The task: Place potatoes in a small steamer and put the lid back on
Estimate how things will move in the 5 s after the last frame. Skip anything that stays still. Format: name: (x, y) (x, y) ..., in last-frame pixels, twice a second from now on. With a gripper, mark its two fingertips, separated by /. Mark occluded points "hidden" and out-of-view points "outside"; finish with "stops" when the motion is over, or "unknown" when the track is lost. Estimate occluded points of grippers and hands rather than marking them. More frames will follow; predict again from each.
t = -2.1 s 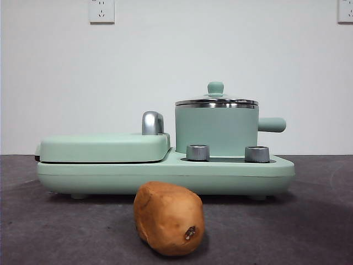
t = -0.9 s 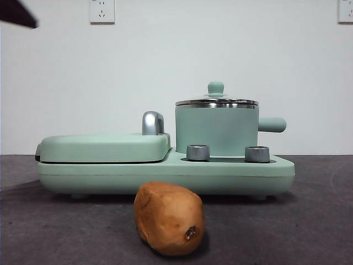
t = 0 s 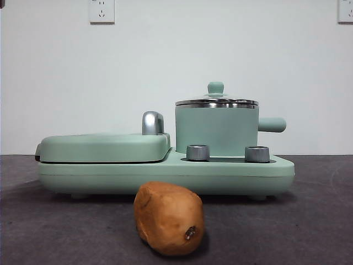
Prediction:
glass lid with green knob: (216, 98) (216, 98) (216, 98) (216, 98) (216, 98) (216, 98) (217, 96) (212, 83) (187, 35) (144, 4) hidden
left gripper: outside (101, 14)/(117, 0) (141, 11)/(169, 0) (175, 43)/(208, 13) (199, 74)/(230, 61) (204, 93)/(233, 87) (208, 93)/(225, 91) (204, 76)/(221, 74) (189, 29)/(207, 26) outside outside
right gripper: outside outside outside outside outside outside outside outside outside (223, 31)/(275, 76) (167, 102)/(229, 131)

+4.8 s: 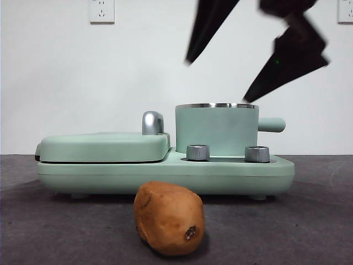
glass lid with green knob: hidden hidden hidden hidden hidden hidden hidden hidden (80, 0) (98, 11) (149, 31)
orange-brown potato: (169, 218) (169, 218) (169, 218) (163, 221) (150, 102) (205, 71) hidden hidden hidden hidden hidden
right gripper: (188, 63)/(244, 102) (141, 150)/(210, 167) (126, 217)/(199, 216) (139, 225)/(189, 215) (131, 102)/(173, 102) (193, 72)/(221, 71) (205, 108)/(228, 108) (207, 90)/(233, 97) (249, 24)/(277, 36) outside outside

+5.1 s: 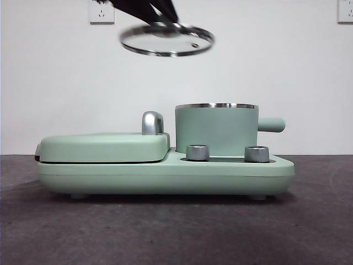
glass lid with green knob: (167, 38) (199, 71) (211, 66) (217, 84) (216, 91) (217, 96) (218, 96) (217, 96) (216, 95) (219, 93) (217, 94)
left gripper: (157, 24)/(177, 22) (191, 61)/(209, 58) (202, 58)/(219, 54) (209, 75)/(226, 72) (208, 83)/(225, 82) (209, 91)/(226, 90) (210, 91)/(227, 90) (209, 92)/(226, 90) (209, 90)/(226, 89) (212, 85)/(228, 84) (208, 89)/(225, 87)

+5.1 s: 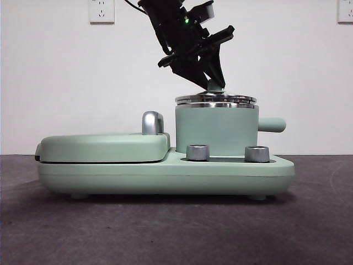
left gripper: (207, 90)/(224, 88) (207, 91)/(225, 89) (211, 90)/(227, 88) (207, 91)/(224, 90) (208, 90)/(225, 89) (209, 90)/(226, 89) (192, 73)/(223, 64) outside outside outside outside

